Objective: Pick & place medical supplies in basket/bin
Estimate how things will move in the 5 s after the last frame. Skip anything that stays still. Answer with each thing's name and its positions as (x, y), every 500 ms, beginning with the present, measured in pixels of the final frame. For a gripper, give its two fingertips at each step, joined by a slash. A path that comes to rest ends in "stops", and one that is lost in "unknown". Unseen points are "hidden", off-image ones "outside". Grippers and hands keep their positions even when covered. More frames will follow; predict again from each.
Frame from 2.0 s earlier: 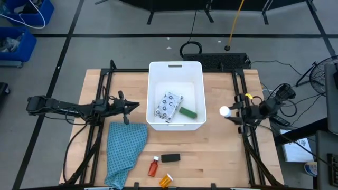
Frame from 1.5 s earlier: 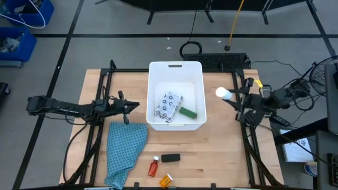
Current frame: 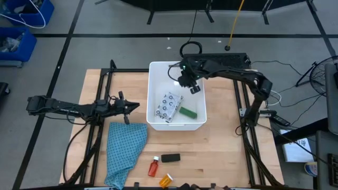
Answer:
robot's left gripper: (140, 104)/(140, 105) (140, 104)/(140, 105) (140, 104)/(140, 105) (140, 104)/(140, 105) (140, 104)/(140, 105) (140, 104)/(140, 105) (140, 104)/(140, 105) (140, 105)/(140, 106) (142, 111)/(142, 112) (155, 127)/(155, 129) (171, 145)/(171, 149)
robot's right gripper: (184, 83)/(182, 78) (185, 89)/(183, 85) (185, 93)/(183, 89) (186, 87)/(184, 80) (188, 86)/(186, 80) (203, 101)/(203, 101) (206, 107)/(206, 107) (207, 108)/(207, 108) (206, 112)/(206, 112) stops

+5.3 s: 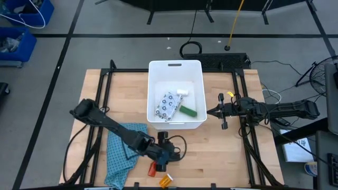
black bandage roll: (171, 158) (171, 158) (171, 157) (172, 156) (169, 148) (143, 107) (133, 97) (130, 98) (131, 87) (156, 78) (170, 75)
robot's left gripper: (174, 148)/(173, 158) (175, 151)/(173, 166) (172, 150)/(172, 163) (172, 153)/(171, 159) (169, 147)/(168, 150) (142, 104)/(142, 108) (135, 98)/(136, 102) (133, 100)/(134, 103) (127, 88)/(128, 90) (151, 77)/(152, 80) (179, 73)/(180, 76)

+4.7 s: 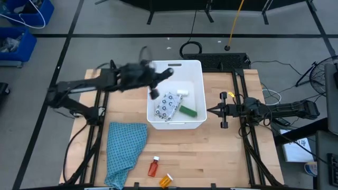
black bandage roll: (166, 74) (173, 77) (178, 80) (175, 83) (172, 84) hidden hidden (172, 83) (171, 86) stops
robot's left gripper: (164, 75)/(165, 78) (185, 76)/(185, 79) (176, 80)/(177, 82) (172, 81)/(172, 84) (169, 88)/(168, 90) (167, 91)/(167, 93) (173, 83)/(171, 91) (165, 74)/(164, 85) (146, 90)/(146, 90) (138, 98)/(138, 98) (140, 104)/(140, 104)

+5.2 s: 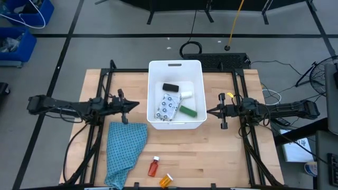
robot's right gripper: (207, 111)/(207, 111) (207, 113)/(207, 113) (212, 101)/(212, 101) (183, 136)/(183, 136) (176, 167)/(172, 161) (170, 179)/(164, 171) (169, 183)/(163, 175) (166, 183)/(161, 175) (169, 185)/(164, 177) stops

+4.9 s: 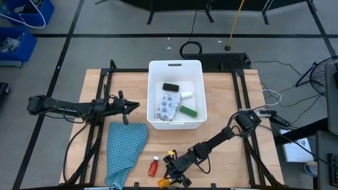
orange pill bottle: (165, 182) (167, 167) (170, 149) (198, 101) (205, 97) (213, 94) (199, 89) (184, 85) (179, 86) (180, 91) (182, 91)
robot's right gripper: (169, 184)/(164, 178) (168, 171)/(163, 164) (176, 153)/(171, 144) (202, 107)/(200, 98) (211, 104)/(212, 96) (214, 99)/(216, 92) (195, 89)/(196, 81) (180, 80)/(180, 72) (181, 89)/(181, 83) (185, 95)/(184, 89) (184, 91)/(183, 83)

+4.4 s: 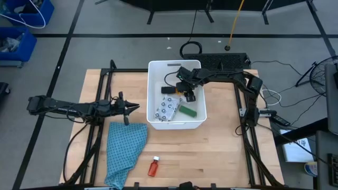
robot's left gripper: (140, 105)/(140, 106) (140, 106)/(140, 107) (140, 106)/(140, 108) (140, 106)/(140, 108) (140, 106)/(140, 108) (140, 107)/(140, 109) (140, 103)/(140, 104) (142, 107)/(143, 109) (157, 138)/(157, 140) (156, 162)/(158, 166) (151, 158)/(159, 170)
robot's right gripper: (184, 93)/(183, 88) (184, 91)/(183, 84) (186, 83)/(186, 74) (195, 91)/(195, 89) (206, 103)/(206, 103) (207, 109)/(207, 109) stops

